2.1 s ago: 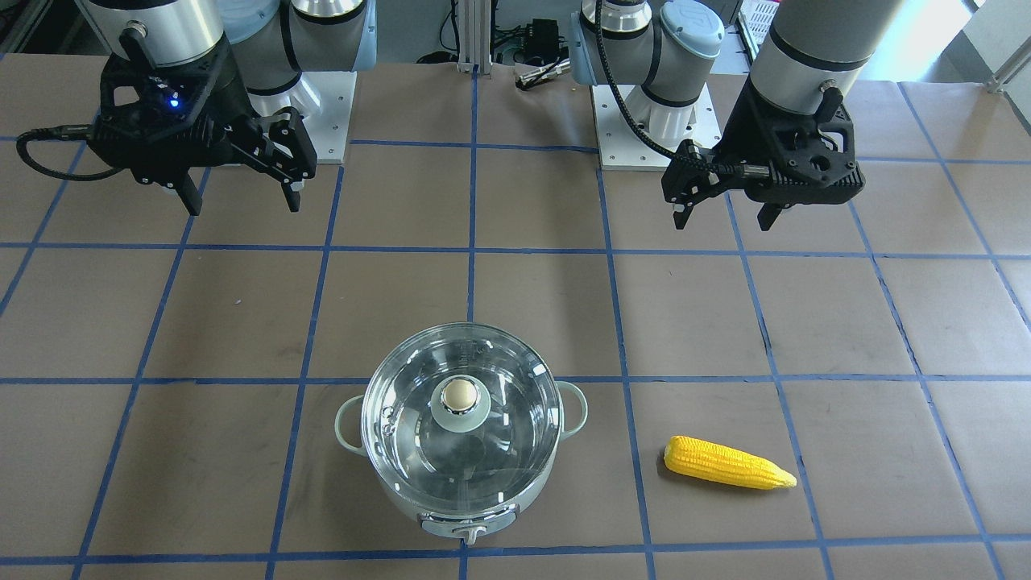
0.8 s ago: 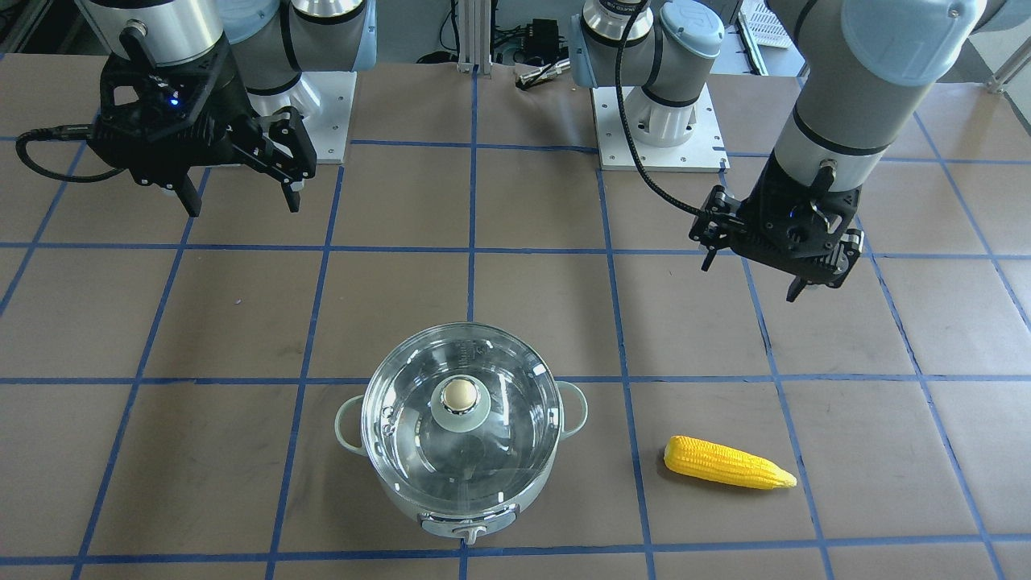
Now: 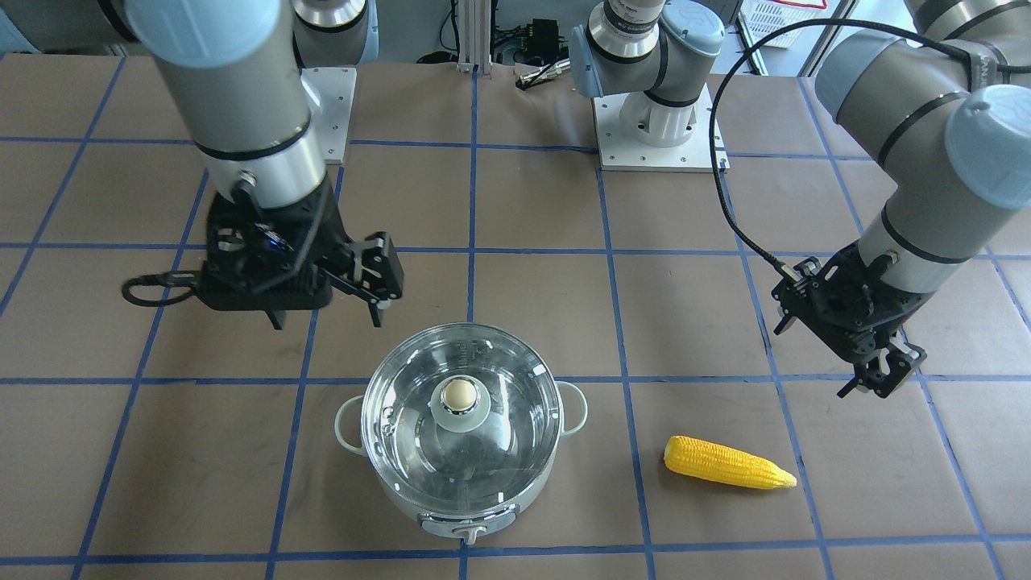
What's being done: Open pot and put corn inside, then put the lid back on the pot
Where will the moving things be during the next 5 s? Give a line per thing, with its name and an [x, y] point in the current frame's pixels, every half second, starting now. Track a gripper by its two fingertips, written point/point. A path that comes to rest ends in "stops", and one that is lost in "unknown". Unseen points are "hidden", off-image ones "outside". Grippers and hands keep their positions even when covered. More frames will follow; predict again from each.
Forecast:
glass pot lid: [461, 416] [461, 416] [461, 416] [461, 416] [461, 416] [429, 376] [393, 331] [306, 246] [269, 219] [257, 221] [245, 224]
yellow corn cob: [727, 464] [727, 464] [727, 464] [727, 464] [727, 464] [727, 464] [727, 464] [722, 456] [677, 435] [617, 411] [557, 386]
robot's left gripper: [840, 389]/[781, 333] [822, 452]/[775, 392] [808, 488]/[771, 426] [777, 496]/[749, 435] [761, 496]/[741, 434] [741, 497]/[725, 437] [733, 492]/[720, 440] [725, 479]/[718, 448] [730, 433]/[720, 406] [663, 386]/[649, 361] [574, 393]/[561, 369]
robot's right gripper: [371, 320]/[281, 321] [471, 387]/[391, 388] [486, 419]/[409, 420] [493, 414]/[425, 416] [487, 415]/[435, 417] [478, 413]/[438, 415] [442, 344]/[398, 346] [310, 227]/[263, 228] [287, 196]/[239, 197] [258, 208]/[211, 212] [256, 211]/[209, 215]

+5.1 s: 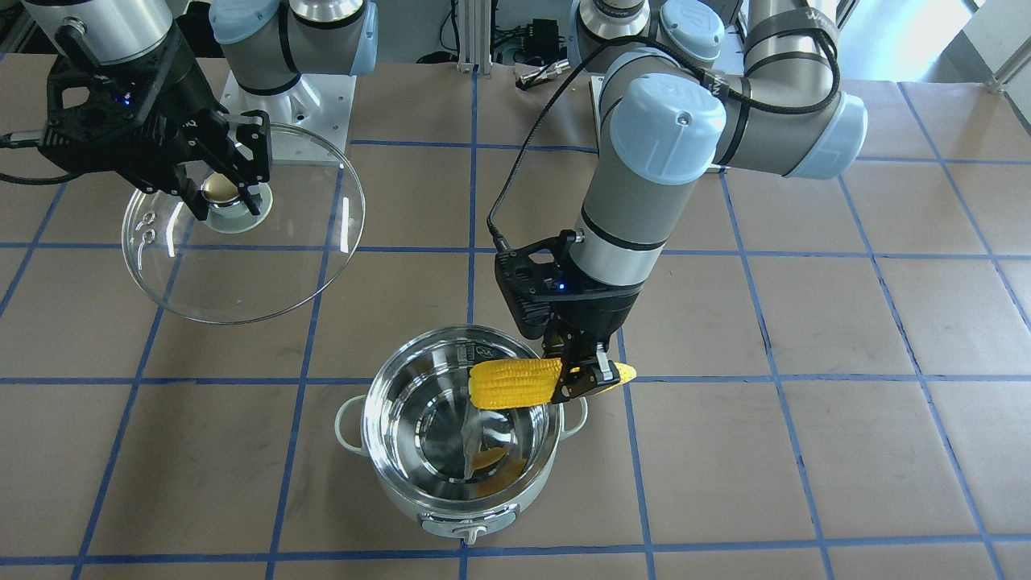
glass pot lid: [243, 224] [243, 224] [243, 224] [243, 224] [243, 227] [243, 251] [360, 332] [430, 374] [451, 393] [456, 403] [459, 411]
yellow corn cob: [546, 382] [507, 390] [470, 399] [465, 409] [461, 419] stops
robot's left gripper: [559, 398]/[547, 374] [493, 412]/[484, 388] [479, 415]/[470, 391] [482, 423]/[465, 385] [498, 414]/[459, 359] [564, 378]/[499, 333] [664, 322]/[586, 293] [700, 237]/[621, 229] [727, 219]/[650, 221] [740, 220]/[664, 226] [727, 234]/[653, 236]
robot's right gripper: [256, 211]/[209, 215] [256, 211]/[208, 215] [256, 211]/[208, 215] [256, 211]/[208, 215] [256, 211]/[208, 216] [255, 233]/[206, 238] [373, 315]/[326, 318] [460, 368]/[419, 370] [468, 389]/[429, 391] [473, 402]/[433, 405] [477, 410]/[437, 412]

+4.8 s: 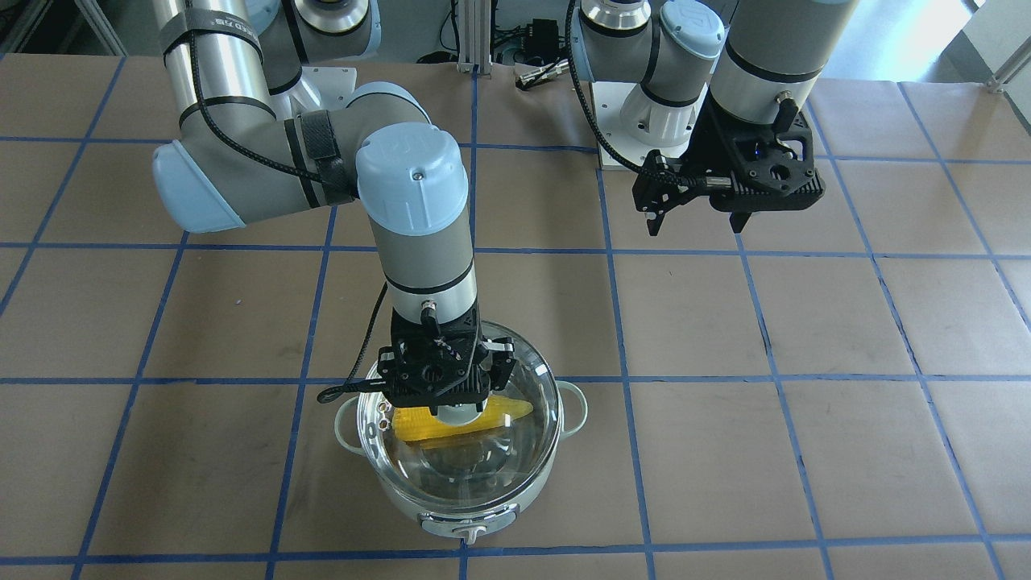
robot's left gripper: [729, 228]/[654, 232] [727, 241]/[655, 243] [730, 236]/[658, 238] [731, 231]/[659, 234] [729, 228]/[657, 230] [728, 230]/[656, 232] [727, 229]/[655, 231] [734, 229]/[661, 232] [755, 232]/[681, 239] stops
robot's right gripper: [476, 409]/[436, 412] [477, 411]/[437, 413] [479, 413]/[439, 415] [479, 414]/[440, 417] [479, 415]/[440, 418] [480, 416]/[440, 419] [495, 408]/[421, 415] [450, 346]/[367, 354] [334, 233]/[247, 236] [301, 191]/[215, 190] [302, 189]/[217, 188]

